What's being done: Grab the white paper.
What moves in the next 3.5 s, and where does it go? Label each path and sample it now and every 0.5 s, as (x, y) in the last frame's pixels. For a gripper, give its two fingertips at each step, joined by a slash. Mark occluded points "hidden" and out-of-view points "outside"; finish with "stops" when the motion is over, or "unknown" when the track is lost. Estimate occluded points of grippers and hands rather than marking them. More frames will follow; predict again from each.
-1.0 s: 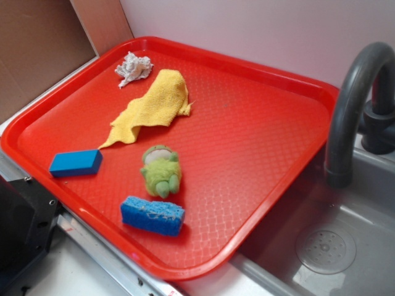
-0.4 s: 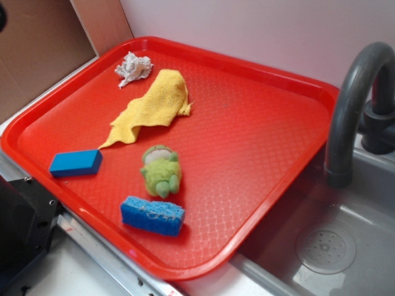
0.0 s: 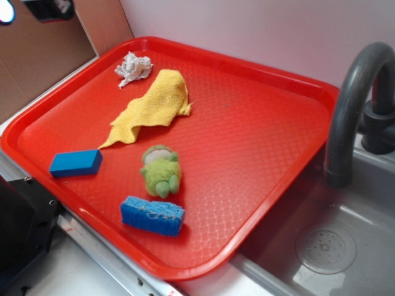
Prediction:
crumpled white paper: (133, 69) (133, 69) (133, 69) (133, 69) (128, 61) (113, 39) (98, 18) (86, 1)
robot's right gripper: (7, 25)/(55, 22) (57, 30)/(99, 23) (94, 51)/(129, 42) (120, 69)/(154, 66) (130, 78)/(160, 77) (128, 78)/(146, 77) (118, 44)/(134, 44) outside

